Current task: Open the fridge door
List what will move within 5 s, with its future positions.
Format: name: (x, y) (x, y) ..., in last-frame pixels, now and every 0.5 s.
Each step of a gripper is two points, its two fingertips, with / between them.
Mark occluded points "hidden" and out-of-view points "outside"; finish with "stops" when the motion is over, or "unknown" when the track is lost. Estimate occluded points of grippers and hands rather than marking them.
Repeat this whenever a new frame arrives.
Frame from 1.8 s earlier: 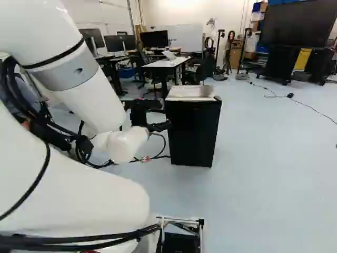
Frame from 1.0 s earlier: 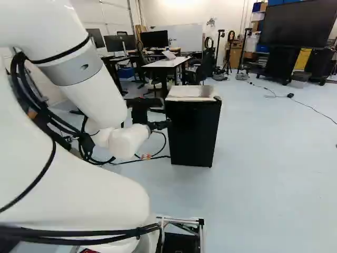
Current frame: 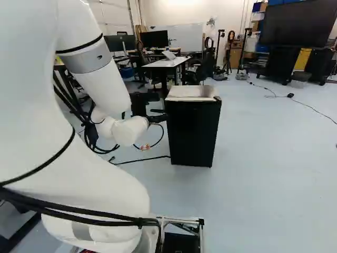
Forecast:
robot's right gripper: (143, 115)/(165, 115) (139, 113)/(161, 113) (138, 113)/(158, 114) (136, 115)/(156, 116) (137, 113)/(155, 115) (140, 112)/(156, 115) (142, 110)/(158, 114) (144, 106)/(158, 111) (146, 105)/(159, 111) (145, 104)/(158, 112) (146, 102)/(158, 110)

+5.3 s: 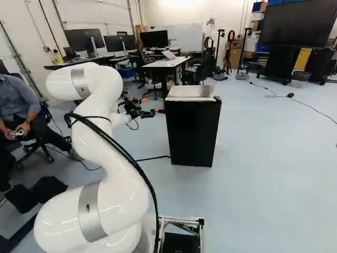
robot's right gripper: (148, 101)/(159, 110) (152, 100)/(163, 109) (157, 99)/(168, 109) (159, 100)/(169, 109) (159, 101)/(169, 107) (159, 101)/(170, 107) (162, 101)/(172, 107) (166, 103)/(176, 108) (167, 106)/(177, 111) (170, 108)/(179, 115) (174, 113)/(182, 120)

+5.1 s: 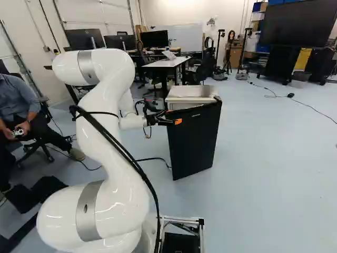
black mini fridge door: (193, 140) (197, 143) (200, 147) (203, 150) stops
robot's right gripper: (174, 114)/(182, 122) (177, 122)/(183, 131) (182, 131)/(186, 142) (186, 136)/(187, 147) (187, 137)/(185, 150) (187, 134)/(184, 147) (187, 132)/(184, 145) (187, 130)/(184, 144) (188, 129)/(184, 142) (188, 130)/(185, 143) (191, 129)/(187, 143)

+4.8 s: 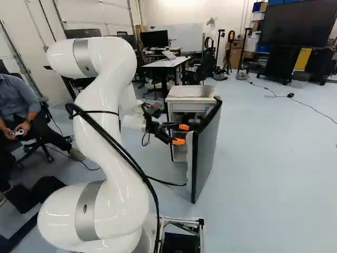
black mini fridge door: (203, 150) (205, 150) (208, 151) (212, 152) (219, 153) (225, 153) stops
robot's right gripper: (189, 130)/(185, 143) (195, 129)/(190, 143) (206, 131)/(199, 146) (217, 134)/(207, 149) (228, 138)/(215, 153) (241, 141)/(224, 156) (238, 141)/(223, 156) (230, 134)/(223, 150) (218, 127)/(219, 141) (205, 120)/(212, 130) (191, 118)/(201, 126)

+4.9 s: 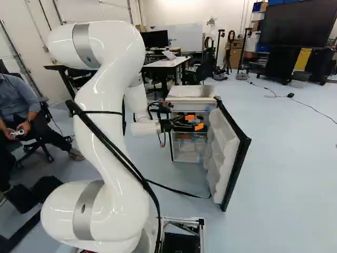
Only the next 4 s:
robot's right gripper: (194, 118)/(203, 126) (184, 122)/(195, 129) (184, 121)/(195, 128) (182, 119)/(195, 126) (179, 116)/(193, 122) (172, 113)/(190, 118) (163, 112)/(183, 116) (155, 114)/(176, 117) (149, 118)/(171, 119)

